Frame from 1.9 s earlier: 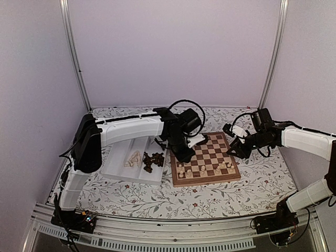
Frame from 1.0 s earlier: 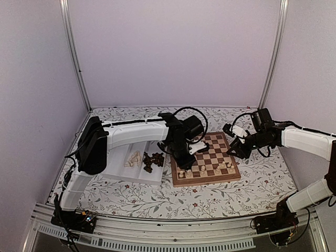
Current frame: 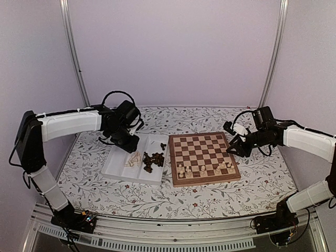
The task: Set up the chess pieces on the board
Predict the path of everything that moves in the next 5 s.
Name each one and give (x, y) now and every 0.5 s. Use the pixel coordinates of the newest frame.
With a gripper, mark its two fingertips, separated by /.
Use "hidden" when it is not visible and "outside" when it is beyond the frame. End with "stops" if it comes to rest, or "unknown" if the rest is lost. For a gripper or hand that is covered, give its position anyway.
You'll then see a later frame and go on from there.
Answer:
robot's left gripper: (130, 146)/(136, 150) (130, 153)/(137, 156) (130, 157)/(138, 160) (127, 161)/(135, 164) (128, 162)/(135, 165) (129, 163)/(135, 165) (131, 164)/(135, 165) (129, 167)/(130, 168) (129, 167)/(133, 168) (133, 173)/(138, 175) (133, 168)/(134, 169)
robot's right gripper: (227, 151)/(230, 144) (227, 151)/(229, 145) (227, 152)/(229, 146) (226, 153)/(229, 146) (226, 153)/(229, 146) (226, 154)/(229, 147) (226, 154)/(229, 148) (225, 155)/(228, 149) (208, 149)/(209, 142) (205, 151)/(207, 144) (203, 147)/(204, 140)

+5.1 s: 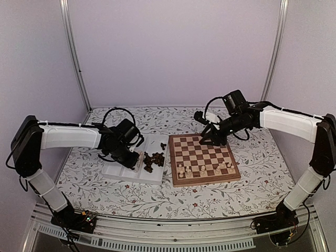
light wooden pawn: hidden (133, 174) (133, 174) (133, 174) (133, 175) (133, 175) (131, 175) (128, 174) (126, 172) (124, 170) (124, 170)
robot's left gripper: (133, 163)/(134, 164) (130, 160)/(131, 160) (131, 155)/(138, 157) (127, 157)/(134, 159) (131, 175)/(139, 176) (129, 172)/(136, 173) (128, 174)/(134, 174) (131, 175)/(133, 175) (123, 167)/(124, 167) (125, 165)/(126, 164) (121, 167)/(126, 166)
robot's right gripper: (200, 143)/(201, 136) (193, 145)/(194, 138) (187, 148)/(188, 141) (188, 149)/(189, 143) (189, 149)/(190, 142) (189, 151)/(190, 145) (190, 151)/(190, 145) (187, 151)/(188, 145) (169, 150)/(170, 143) (147, 151)/(148, 146) (139, 161)/(141, 157)

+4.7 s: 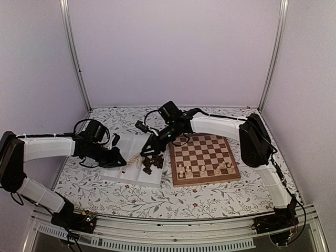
robot's left gripper: (124, 164)/(126, 164) (123, 170)/(128, 169) (124, 168)/(131, 169) (121, 173)/(129, 174) (121, 172)/(127, 172) (122, 170)/(126, 170) (122, 168)/(125, 168) (134, 160)/(137, 161) (147, 162)/(149, 163) stops
robot's right gripper: (141, 155)/(143, 151) (140, 162)/(142, 158) (142, 157)/(144, 152) (147, 157)/(149, 154) (148, 156)/(149, 153) (148, 157)/(149, 154) (152, 150)/(154, 146) (153, 146)/(154, 144) (150, 153)/(151, 154) (149, 158)/(150, 159) (150, 159)/(150, 159)

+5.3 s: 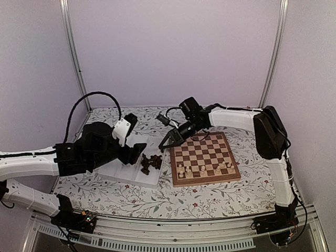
light wooden pawn: (160, 149) (196, 146) (210, 154) (213, 160) (214, 163) (215, 166) stops
robot's left gripper: (131, 134)/(146, 146) (123, 104)/(143, 114) (123, 109)/(139, 117) (126, 115)/(141, 123) (126, 117)/(141, 126) (126, 119)/(141, 128) (126, 120)/(141, 128) (126, 148)/(133, 151) (125, 163)/(130, 167) stops
robot's right gripper: (161, 147)/(162, 146) (199, 137)/(199, 136) (212, 153)/(212, 152) (214, 158)/(214, 157) (215, 163)/(215, 162) (215, 165)/(216, 162) (213, 162)/(214, 158) (207, 152)/(208, 148) (204, 151)/(205, 147) (204, 154)/(205, 149) (203, 155)/(204, 151)

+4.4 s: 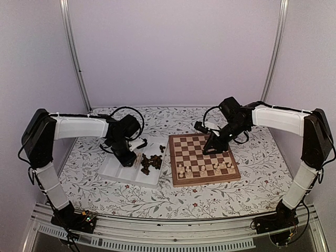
light wooden pawn: hidden hidden hidden hidden (130, 178) hidden (122, 169) (125, 172) hidden hidden hidden
robot's left gripper: (127, 161)/(131, 166) (126, 163)/(129, 168) (128, 166)/(131, 173) (126, 169)/(130, 176) (127, 169)/(134, 174) (124, 179)/(131, 183) (124, 171)/(126, 172) (124, 167)/(129, 170) (123, 172)/(127, 175) (121, 175)/(124, 176) (130, 157)/(133, 159)
robot's right gripper: (204, 154)/(205, 149) (203, 155)/(204, 151) (203, 155)/(203, 151) (202, 155)/(203, 151) (202, 155)/(203, 151) (202, 156)/(203, 152) (202, 157)/(202, 153) (201, 158)/(202, 154) (201, 158)/(202, 154) (201, 158)/(202, 154) (196, 140)/(196, 137)

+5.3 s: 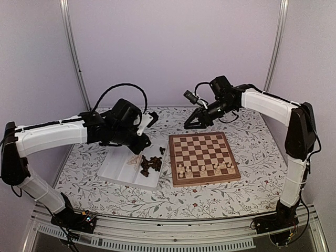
light wooden pawn: hidden hidden hidden hidden (189, 145) (204, 152) (207, 163) (208, 166) stops
robot's left gripper: (147, 142)/(149, 144) (164, 148)/(166, 150) (169, 148)/(171, 150) (166, 145)/(170, 150) (151, 120)/(161, 131) (135, 116)/(145, 126) (132, 113)/(143, 122) (132, 114)/(144, 123) (133, 117)/(145, 126) (133, 119)/(145, 128) (126, 140)/(132, 144)
robot's right gripper: (185, 128)/(186, 125) (173, 144)/(173, 143) (170, 145)/(170, 145) (170, 145)/(171, 145) (191, 144)/(191, 143) (204, 151)/(205, 149) (207, 163)/(207, 162) (208, 167)/(208, 165) (208, 168)/(209, 165) (209, 169)/(210, 164) (210, 145)/(212, 134)

